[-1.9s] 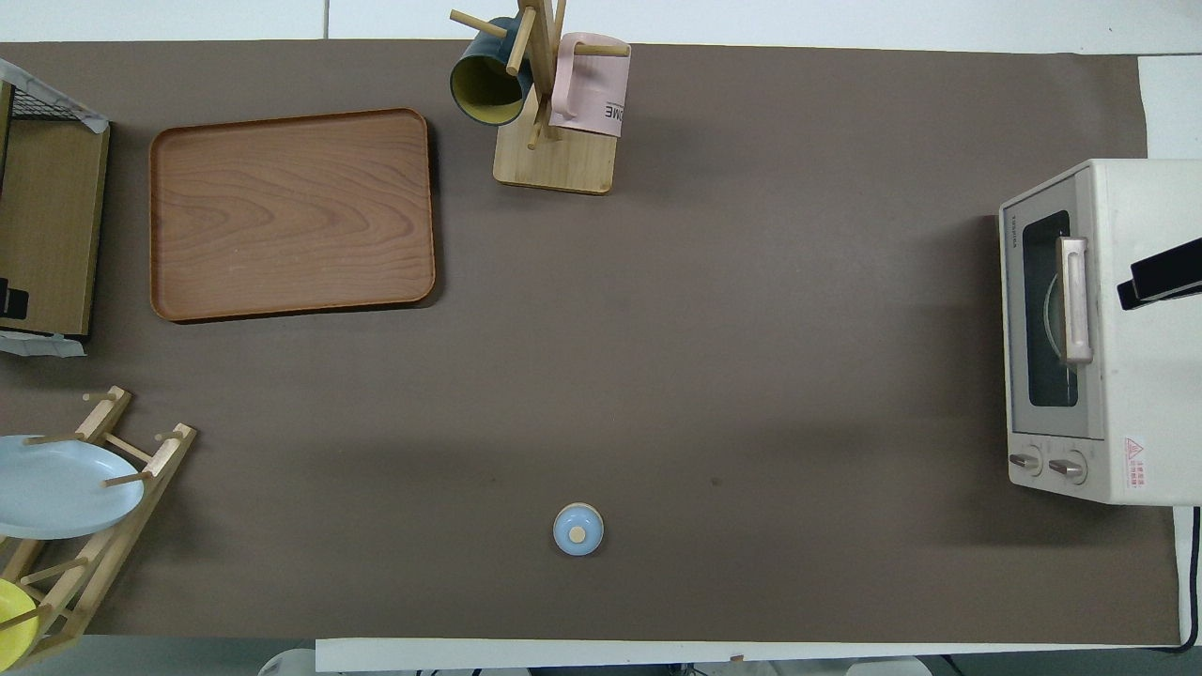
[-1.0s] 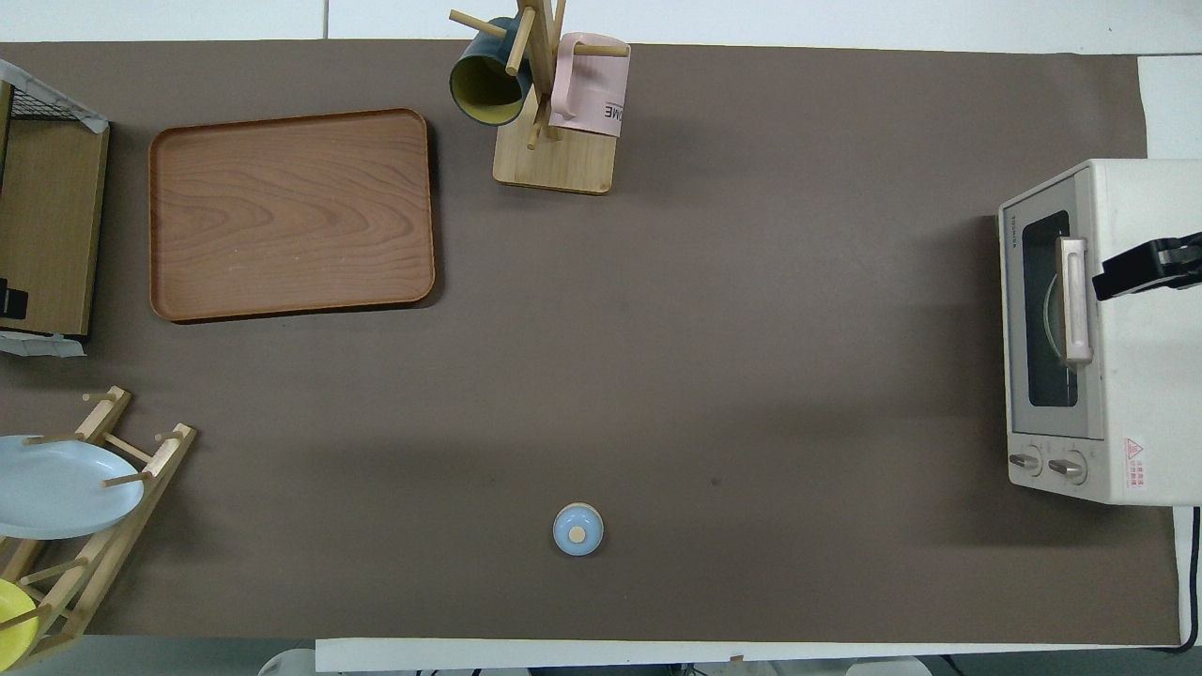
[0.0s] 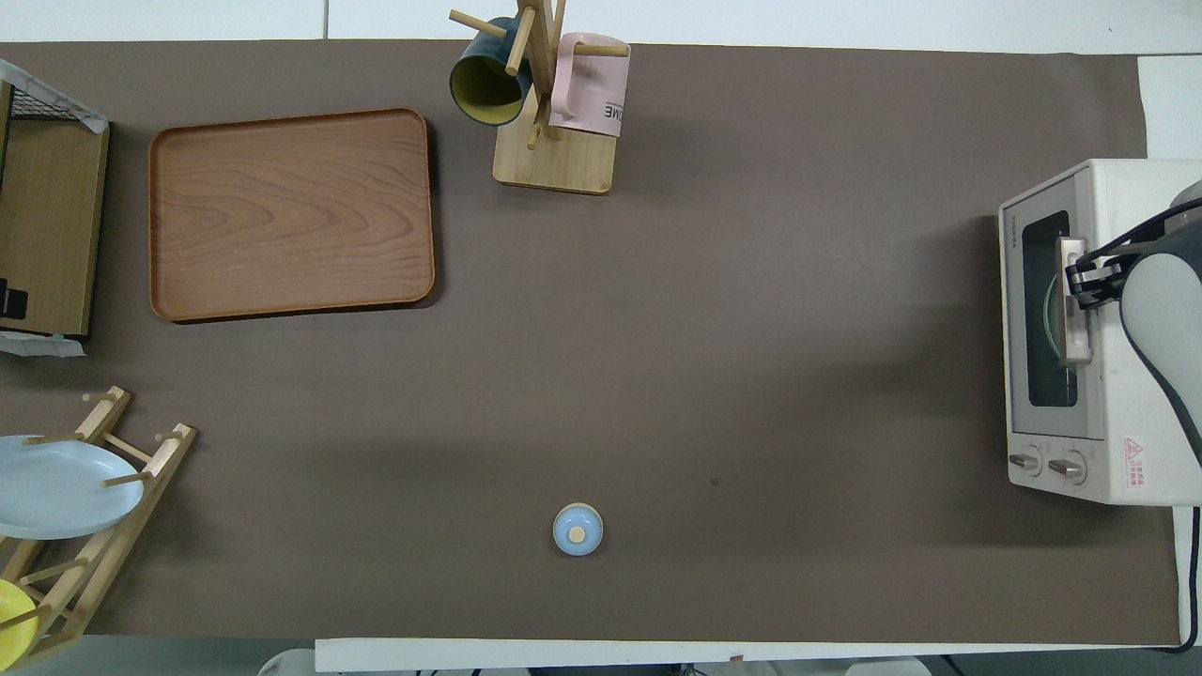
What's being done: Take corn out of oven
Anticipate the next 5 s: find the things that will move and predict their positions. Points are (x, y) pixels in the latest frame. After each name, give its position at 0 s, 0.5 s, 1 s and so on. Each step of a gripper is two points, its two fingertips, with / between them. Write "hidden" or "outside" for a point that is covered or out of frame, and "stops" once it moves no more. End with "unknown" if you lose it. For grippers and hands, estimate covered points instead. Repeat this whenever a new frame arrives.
toaster oven door: (1048, 306) (1029, 308) (983, 313) (949, 317) stops
pale green plate: (1104, 319) (1096, 320) (1076, 322) (1053, 323) (1038, 322) (1035, 321) (1035, 321) hidden hidden hidden (668, 306)
yellow corn cob: hidden hidden hidden (1039, 321) (1026, 321) (1024, 321) (1024, 321) hidden hidden hidden (734, 311)
robot's right gripper: (1087, 301)/(1086, 301) (1075, 306)/(1074, 306) (931, 282)/(930, 282) (881, 264)/(881, 264) (914, 226)/(879, 225) (975, 282)/(916, 278) (982, 296)/(925, 293) (983, 304)/(938, 304) (967, 307)/(958, 308) (833, 281)/(827, 282) (593, 299)/(586, 299)

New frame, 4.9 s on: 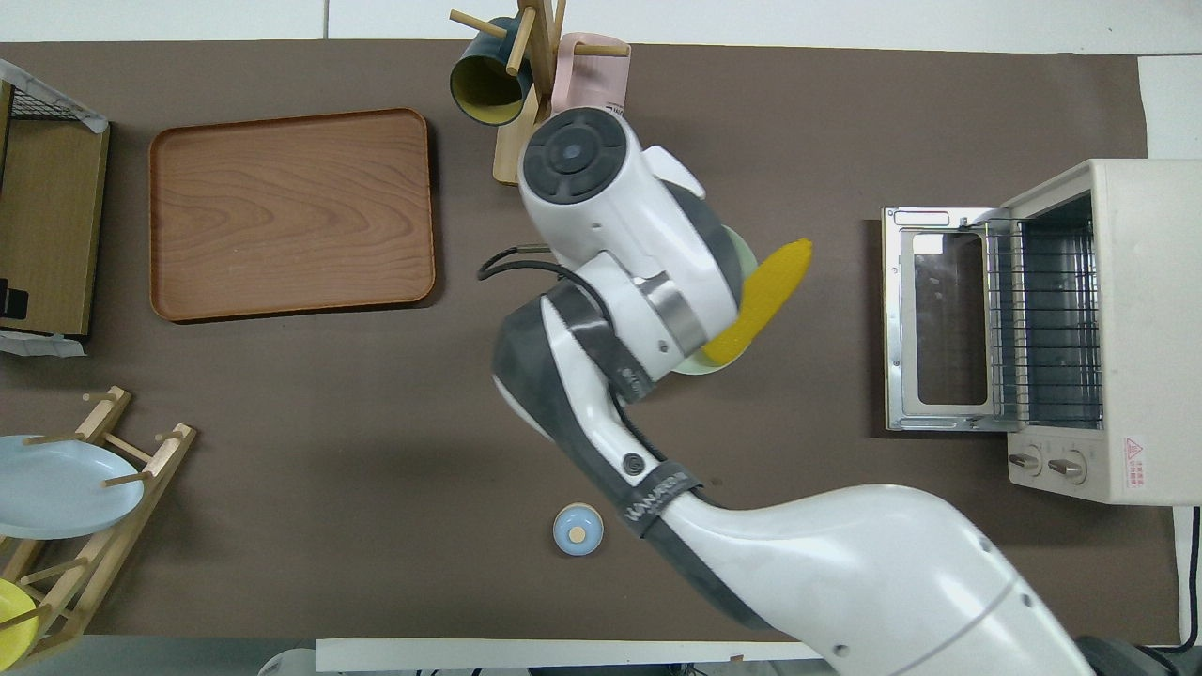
toaster oven door: (945, 319) (945, 319) (945, 319) (945, 319) (945, 319) (945, 319) (947, 318) (948, 317) hidden (1048, 306) (1048, 306)
pale green plate: (687, 299) (576, 342) stops
yellow corn cob: (755, 302) (636, 350) (594, 340) (566, 338) (570, 339) (573, 340) (562, 337) (487, 306) (301, 221) (271, 198) (273, 201)
robot's left gripper: (10, 304)/outside (10, 304)/outside (10, 304)/outside (164, 304)/(58, 299) (530, 338)/(454, 341) (601, 324)/(534, 322) (603, 322)/(557, 323) (534, 288)/(498, 294) (274, 204)/(236, 210) (298, 182)/(263, 186) (277, 172)/(210, 182)
robot's right gripper: (629, 293)/(622, 293) (516, 341)/(511, 341) (524, 301)/(479, 296) (763, 249)/(746, 249) (842, 306)/(841, 306) (858, 313)/(858, 313) (875, 313)/(875, 313) (906, 302)/(906, 302) (1040, 297)/(1038, 298) (1090, 305)/(1053, 311) outside/(1097, 319)

